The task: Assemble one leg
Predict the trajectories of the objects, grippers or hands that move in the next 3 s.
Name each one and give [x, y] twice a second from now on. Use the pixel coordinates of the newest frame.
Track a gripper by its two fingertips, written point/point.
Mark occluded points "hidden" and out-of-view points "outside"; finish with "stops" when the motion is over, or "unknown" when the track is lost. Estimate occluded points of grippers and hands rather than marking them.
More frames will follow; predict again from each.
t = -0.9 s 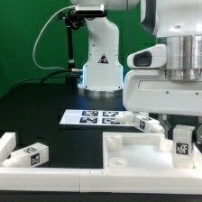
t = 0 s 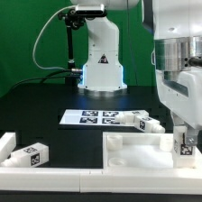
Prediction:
gripper: [183, 137]/[190, 143] [176, 137]/outside [166, 143]/outside [176, 143]/[196, 145] [187, 142]/[199, 148] [195, 144]/[196, 151] [194, 141]/[194, 154]

